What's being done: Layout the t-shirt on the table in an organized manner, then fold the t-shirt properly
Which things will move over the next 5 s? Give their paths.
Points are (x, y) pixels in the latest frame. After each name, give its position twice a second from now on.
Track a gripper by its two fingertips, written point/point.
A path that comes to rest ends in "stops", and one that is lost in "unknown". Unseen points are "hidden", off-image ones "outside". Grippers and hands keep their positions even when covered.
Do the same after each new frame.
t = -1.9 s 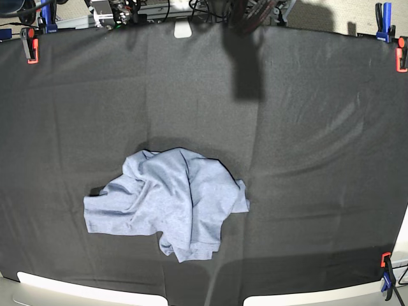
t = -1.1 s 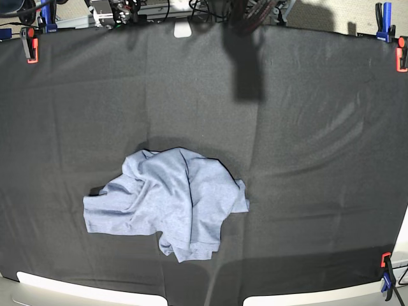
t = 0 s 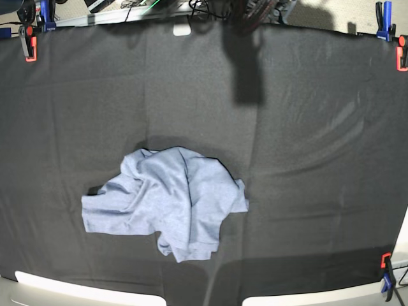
robot's left gripper: (268, 8)/(261, 8) (268, 8)/(261, 8) (268, 8)/(261, 8) (269, 11)/(263, 11) (275, 2)/(268, 2) outside (313, 13)/(306, 12) (326, 36)/(318, 34) (344, 109)/(335, 106) (345, 154)/(336, 150) (309, 183)/(295, 177)
robot's right gripper: outside/(178, 1) outside outside outside outside outside outside (135, 47)/(124, 52) (113, 96)/(99, 100) (107, 116)/(92, 120) (106, 156)/(80, 161)

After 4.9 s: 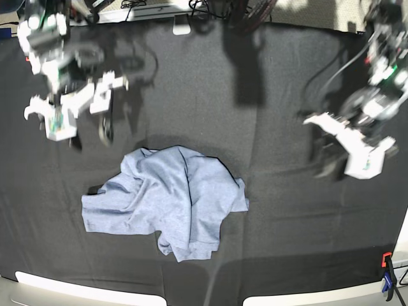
light blue t-shirt: (170, 200) (170, 200) (170, 200) (170, 200) (170, 200) (186, 192) (213, 179) (243, 165) (266, 152) (271, 145) (271, 145)
robot's left gripper: (329, 180)/(315, 175) (242, 215)/(229, 208) (206, 233)/(194, 229) (195, 253)/(183, 249) (198, 222)/(187, 218) (194, 226)/(194, 226) (275, 167)/(275, 167) (352, 124)/(352, 124) (382, 95)/(382, 95) (389, 102)/(378, 103) (386, 110)/(375, 111)
robot's right gripper: (108, 145)/(82, 151) (101, 156)/(78, 158) (104, 148)/(82, 150) (105, 148)/(83, 150) (110, 145)/(88, 146) (110, 143)/(88, 144) (105, 159)/(83, 160) (105, 162)/(82, 163) (110, 163)/(88, 163) (126, 150)/(106, 151) (197, 163)/(176, 169)

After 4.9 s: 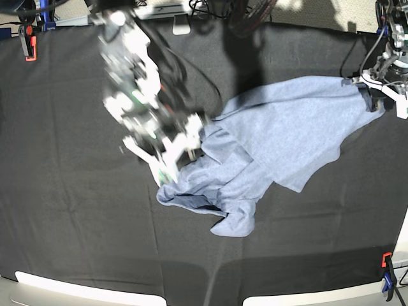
light blue t-shirt: (271, 145) (271, 145) (271, 145) (257, 162) (243, 180) (241, 182) stops
robot's left gripper: (386, 110)/(374, 111) (389, 111)/(377, 112) (389, 111)/(377, 112) (389, 111)/(377, 112) (389, 110)/(377, 111) (389, 110)/(377, 111) (389, 113)/(377, 114) (364, 170)/(351, 169) (306, 209)/(294, 207) (282, 212)/(271, 209) (281, 212)/(270, 209)
robot's right gripper: (194, 157)/(172, 163) (180, 212)/(157, 217) (188, 199)/(171, 211) (166, 231)/(165, 231) (144, 281)/(140, 283) (148, 297)/(133, 304) (160, 279)/(146, 287) (186, 232)/(172, 243) (173, 164)/(157, 174) (165, 141)/(148, 150) (165, 141)/(147, 150)

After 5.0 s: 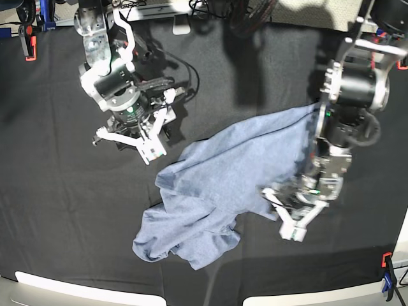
light blue t-shirt: (239, 183) (240, 182) (238, 176) (238, 163) (242, 146) (243, 146) (246, 146) (248, 145) stops
robot's left gripper: (285, 213)/(274, 211) (267, 208)/(266, 207) (264, 173)/(263, 173) (236, 65)/(235, 64) (244, 3)/(243, 2) (275, 31)/(274, 30) (282, 50)/(282, 49) stops
robot's right gripper: (165, 141)/(147, 150) (166, 142)/(148, 151) (166, 159)/(148, 168) (169, 209)/(148, 217) (166, 208)/(147, 215) (154, 185)/(139, 188) (209, 208)/(193, 210) (244, 221)/(228, 228) (182, 238)/(165, 239) (176, 224)/(161, 223) (194, 223)/(181, 222)

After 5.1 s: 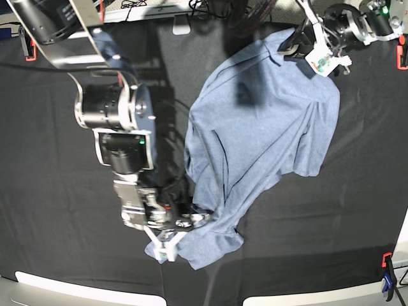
light blue t-shirt: (249, 143) (249, 143) (248, 143) (248, 143) (248, 143) (248, 143) (247, 145) (249, 155) (250, 165) (247, 164) (245, 163)
robot's left gripper: (282, 53)/(281, 52) (282, 54)/(281, 53) (278, 60)/(277, 60) (278, 60)/(277, 59) (278, 60)/(277, 59) (278, 61)/(277, 60) (278, 61)/(277, 60) (323, 98)/(322, 98) (399, 117)/(398, 117) (396, 106)/(395, 106) (396, 105)/(395, 104)
robot's right gripper: (194, 223)/(189, 223) (182, 244)/(182, 244) (172, 239)/(155, 238) (187, 224)/(178, 224) (187, 239)/(187, 239) (225, 220)/(208, 227) (221, 204)/(220, 205) (175, 246)/(173, 247) (168, 209)/(166, 210) (183, 202)/(166, 211) (143, 223)/(127, 224)

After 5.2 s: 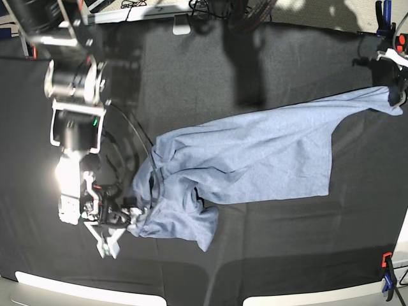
light blue t-shirt: (245, 163) (245, 163) (230, 158) (216, 152) (203, 142) (200, 140) stops
robot's left gripper: (396, 104)/(395, 104) (395, 105)/(394, 105) (394, 105)/(393, 105) (378, 78)/(378, 78) (384, 80)/(372, 77) (374, 127)/(362, 124) (328, 179)/(317, 179) (313, 186)/(302, 186) (292, 174)/(292, 174) stops
robot's right gripper: (136, 216)/(122, 216) (133, 204)/(131, 204) (71, 184)/(69, 184) (53, 145)/(51, 145) (37, 167)/(29, 165) (48, 199)/(40, 196) (91, 200)/(81, 201) (95, 199)/(85, 200) (101, 213)/(90, 217) (78, 206)/(67, 206) (70, 175)/(60, 175)

